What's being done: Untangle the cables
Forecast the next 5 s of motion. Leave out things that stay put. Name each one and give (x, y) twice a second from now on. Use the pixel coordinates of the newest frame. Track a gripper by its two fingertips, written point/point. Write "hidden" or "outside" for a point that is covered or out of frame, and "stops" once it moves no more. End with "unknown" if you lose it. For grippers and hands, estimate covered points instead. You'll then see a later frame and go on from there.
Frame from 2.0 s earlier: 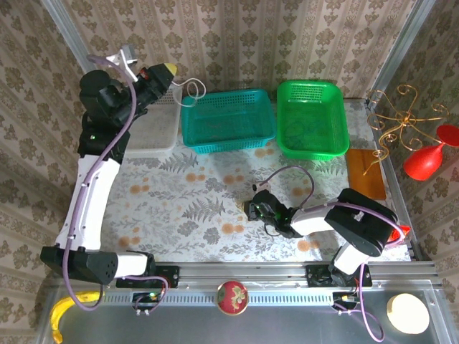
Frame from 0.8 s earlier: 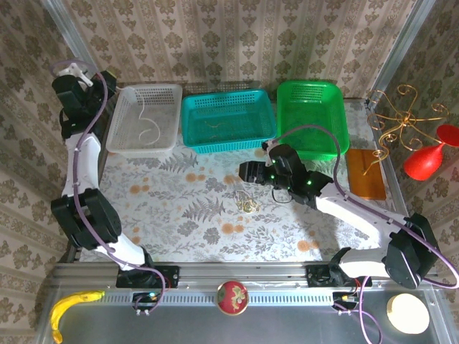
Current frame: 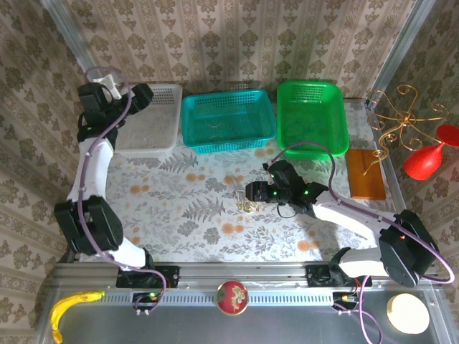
white cable: (245, 201) (245, 201) (245, 201) (245, 201) (244, 200) (242, 200) (241, 200) (243, 198) (247, 190) stops
yellow cable: (249, 206) (249, 206) (249, 206) (249, 206) (247, 205) (245, 203) (244, 202) (245, 200) (247, 193) stops
white cable: (248, 204) (248, 204) (248, 204) (248, 204) (246, 203) (245, 202) (243, 201) (245, 199) (247, 191) stops
robot's left gripper: (133, 98)/(150, 89) (178, 152)/(197, 147) (203, 186)/(224, 183) (214, 198)/(235, 196) (218, 199)/(237, 197) (217, 201)/(237, 197) (212, 196)/(228, 189) (221, 192)/(231, 188) (230, 202)/(243, 204) (235, 203)/(248, 207) (245, 201)/(247, 201)
robot's right gripper: (248, 191)/(263, 191) (249, 198)/(262, 196) (253, 206)/(263, 205) (254, 205)/(255, 205) (251, 197)/(252, 197) (247, 205)/(252, 204) (249, 199)/(249, 198) (248, 198)/(248, 198) (249, 190)/(250, 190) stops

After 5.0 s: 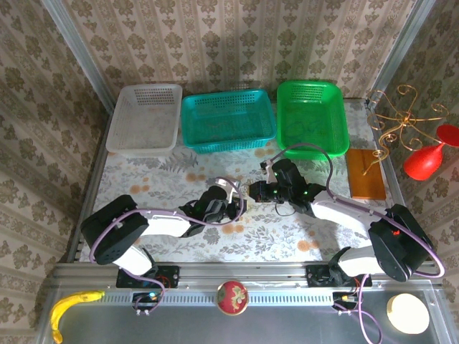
yellow cable: (247, 199) (240, 207) (218, 199) (222, 191) (228, 179) (226, 172) (223, 166) (219, 140) (223, 128) stops
white cable: (247, 189) (255, 186) (256, 193) stops
yellow cable: (247, 192) (257, 190) (257, 195) stops
white cable: (247, 190) (256, 188) (257, 193) stops
robot's left gripper: (245, 201)/(247, 201) (233, 203)/(233, 203) (205, 191)/(205, 192) (219, 187)/(220, 187) (229, 179)/(229, 179) (231, 179)/(232, 179) (226, 162)/(226, 162) (213, 120)/(213, 120) (206, 105)/(214, 102) (197, 111)/(217, 109) (215, 178)/(236, 179)
robot's right gripper: (249, 191)/(249, 191) (255, 189)/(256, 189) (252, 193)/(262, 195) (249, 186)/(258, 187) (236, 195)/(245, 195) (233, 191)/(241, 191) (251, 190)/(251, 190) (254, 183)/(263, 185) (262, 188)/(273, 190) (266, 191)/(277, 193) (262, 194)/(273, 195)

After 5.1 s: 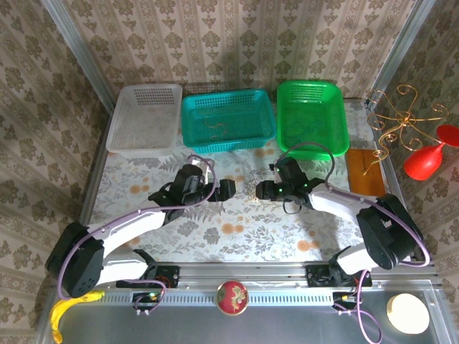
white cable: (256, 195) (252, 191) (247, 188) (241, 190) (242, 191) (242, 191) (243, 191) (255, 199) (251, 194) (248, 189) (246, 186)
yellow cable: (257, 196) (253, 193) (248, 191) (243, 192) (243, 193) (243, 193) (244, 193) (256, 203) (253, 198) (250, 192) (248, 188)
white cable: (257, 196) (252, 192) (248, 189) (242, 191) (242, 193) (242, 192) (243, 192) (255, 201) (252, 196) (249, 191) (247, 188)
robot's left gripper: (213, 184)/(234, 184) (207, 185)/(227, 184) (213, 184)/(231, 181) (225, 182)/(235, 180) (226, 184)/(232, 181) (230, 179)/(234, 176) (233, 177)/(233, 177) (215, 157)/(215, 157) (214, 169)/(221, 168) (218, 184)/(230, 181) (224, 177)/(233, 173)
robot's right gripper: (259, 191)/(270, 192) (258, 190)/(258, 190) (253, 187)/(253, 187) (246, 189)/(246, 189) (248, 189)/(248, 189) (248, 189)/(248, 189) (248, 189)/(248, 189) (260, 198)/(261, 198) (259, 197)/(260, 197) (255, 189)/(256, 189) (254, 182)/(254, 183)

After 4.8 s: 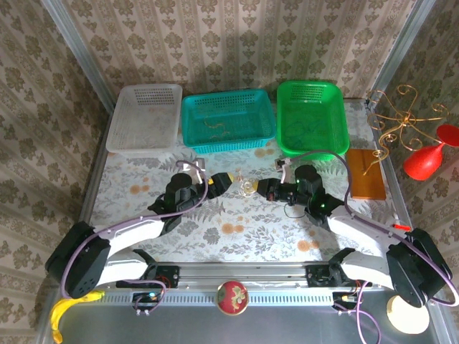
white cable: (246, 186) (246, 184) (245, 182) (244, 180) (243, 178) (242, 176) (255, 181) (254, 160) (240, 129) (189, 97) (161, 98)
yellow cable: (248, 189) (248, 186) (247, 186) (246, 185) (244, 184) (242, 182) (257, 189) (255, 192) (259, 196) (264, 199) (259, 199)
white cable: (247, 188) (247, 186) (247, 186) (245, 184) (244, 183) (242, 181) (257, 188) (254, 191) (258, 193) (264, 196) (258, 197)
robot's left gripper: (221, 180)/(232, 176) (229, 174)/(237, 170) (237, 167)/(238, 167) (230, 164)/(230, 163) (232, 158)/(232, 158) (239, 157)/(239, 157) (248, 158)/(248, 158) (252, 138)/(252, 138) (225, 90)/(225, 89) (175, 57)/(175, 57) (124, 56)/(124, 56)
robot's right gripper: (254, 185)/(254, 185) (254, 181)/(254, 181) (254, 181)/(254, 181) (254, 190)/(255, 190) (252, 190)/(262, 191) (249, 187)/(261, 184) (248, 172)/(260, 169) (249, 177)/(253, 177) (258, 190)/(261, 190) (264, 193)/(267, 193) (260, 191)/(272, 192)

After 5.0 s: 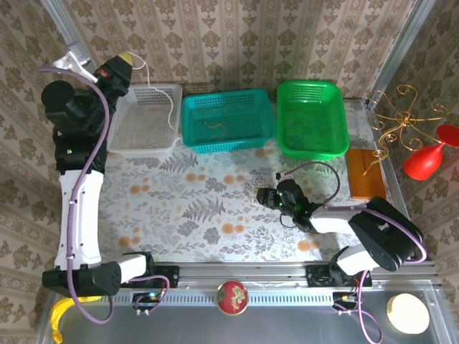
white cable: (161, 97) (158, 111) (155, 126) stops
yellow cable: (259, 199) (259, 199) (258, 198) (256, 198) (254, 198) (250, 194) (246, 189) (246, 185) (246, 181) stops
white cable: (258, 197) (258, 197) (257, 196) (255, 196) (252, 196) (248, 191) (244, 184) (243, 180) (244, 175) stops
robot's left gripper: (127, 55)/(127, 55) (120, 68)/(120, 68) (126, 98)/(140, 85) (169, 134)/(186, 128) (192, 173)/(210, 169) (204, 181)/(220, 175) (215, 184)/(228, 181) (215, 190)/(227, 191) (229, 194)/(238, 199) (238, 189)/(246, 195) (243, 189)/(248, 192)
robot's right gripper: (260, 191)/(271, 193) (261, 185)/(275, 186) (265, 189)/(279, 189) (263, 195)/(272, 194) (260, 200)/(260, 200) (253, 185)/(253, 185) (250, 183)/(251, 183) (252, 179)/(253, 179) (253, 176)/(254, 177) (249, 173)/(250, 173) (247, 175)/(247, 175)

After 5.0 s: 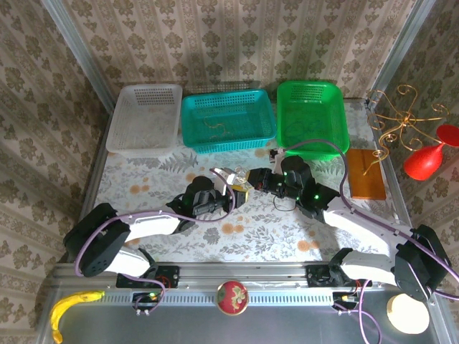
yellow cable: (242, 181) (247, 178) (257, 189) (250, 181) (245, 179) (242, 180) (242, 180) (235, 180) (226, 179) (221, 163) (221, 161)
white cable: (241, 175) (246, 172) (255, 183) (250, 174) (244, 173) (245, 174) (253, 175) (254, 183) (250, 190) (255, 197) (254, 196)
robot's left gripper: (243, 188)/(248, 192) (243, 191)/(243, 191) (232, 190)/(232, 190) (225, 194)/(237, 201) (235, 186)/(245, 194) (240, 184)/(248, 190) (244, 186)/(245, 186) (233, 182)/(233, 182) (228, 180)/(228, 180) (218, 154)/(218, 154) (221, 164)/(221, 164)
robot's right gripper: (247, 175)/(247, 175) (249, 172)/(249, 172) (262, 186)/(262, 186) (257, 174)/(257, 174) (250, 171)/(251, 171) (246, 175)/(246, 175) (254, 169)/(255, 170) (268, 188)/(268, 188) (265, 195)/(265, 195) (267, 198)/(267, 198) (256, 184)/(266, 187)

